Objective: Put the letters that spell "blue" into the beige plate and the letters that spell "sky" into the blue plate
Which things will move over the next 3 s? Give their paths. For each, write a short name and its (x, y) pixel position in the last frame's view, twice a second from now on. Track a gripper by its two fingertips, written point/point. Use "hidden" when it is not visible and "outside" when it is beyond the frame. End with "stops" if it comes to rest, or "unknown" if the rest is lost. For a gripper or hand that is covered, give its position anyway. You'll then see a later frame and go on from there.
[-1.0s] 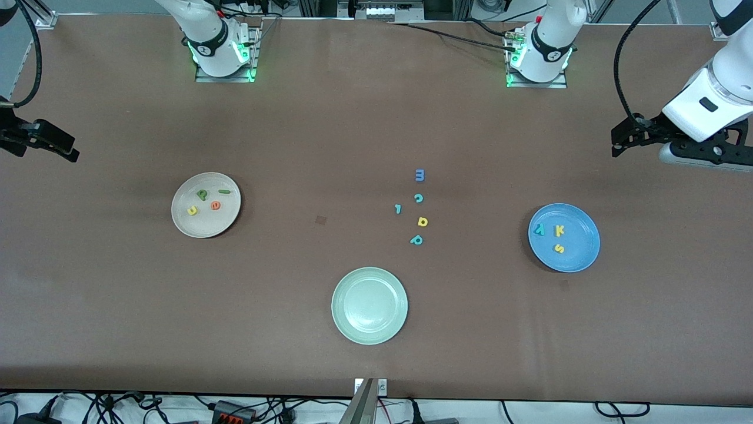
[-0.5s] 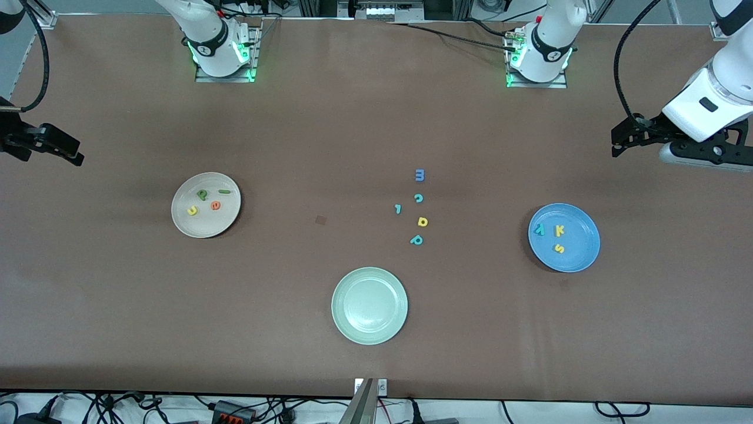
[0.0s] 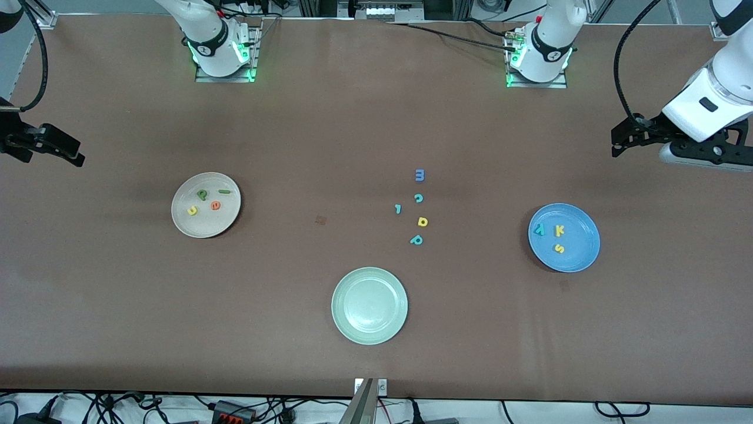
robot's right gripper: (32, 159)/(80, 163) (32, 158)/(80, 161) (44, 156)/(91, 159) (48, 149)/(95, 151) (50, 141)/(96, 144) (53, 142)/(98, 144) unknown

